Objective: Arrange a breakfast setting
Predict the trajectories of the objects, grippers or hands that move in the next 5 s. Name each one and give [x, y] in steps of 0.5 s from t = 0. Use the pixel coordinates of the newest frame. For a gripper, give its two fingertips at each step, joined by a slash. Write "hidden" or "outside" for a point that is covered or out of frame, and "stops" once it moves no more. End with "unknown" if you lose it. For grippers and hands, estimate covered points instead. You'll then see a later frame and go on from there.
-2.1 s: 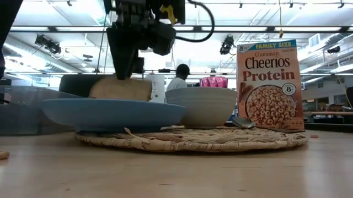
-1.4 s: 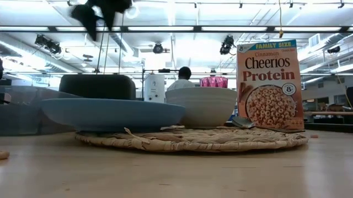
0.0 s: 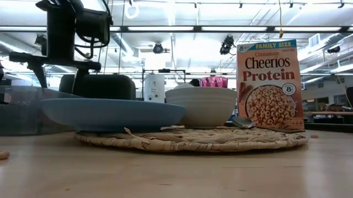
red apple: hidden hidden hidden hidden hidden hidden [71, 70] [137, 67] [152, 98] [145, 105] [147, 108]
robot's left gripper: [47, 95]/[73, 96] [55, 103]/[79, 105] [50, 97]/[75, 99] [45, 112]/[70, 114] [48, 119]/[59, 120] [61, 112]/[64, 112] [81, 65]/[82, 64] [142, 54]/[143, 53] [156, 83]/[158, 83] [149, 91]/[151, 90] [145, 93]/[148, 92]

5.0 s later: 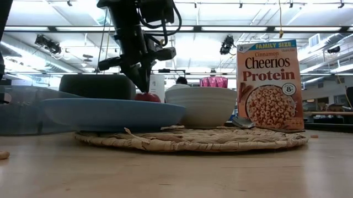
robot's left gripper: [145, 93]/[148, 92] [145, 93]/[148, 93] [146, 91]/[152, 91] [144, 74]/[156, 70] [147, 25]/[151, 17] [103, 23]/[103, 20] [94, 10]/[92, 8] [83, 27]/[81, 25] [69, 13]/[64, 12] stops
robot's right gripper: outside outside outside outside outside outside [288, 0]/[284, 5] [275, 33]/[273, 36] [274, 38]/[272, 41] stops

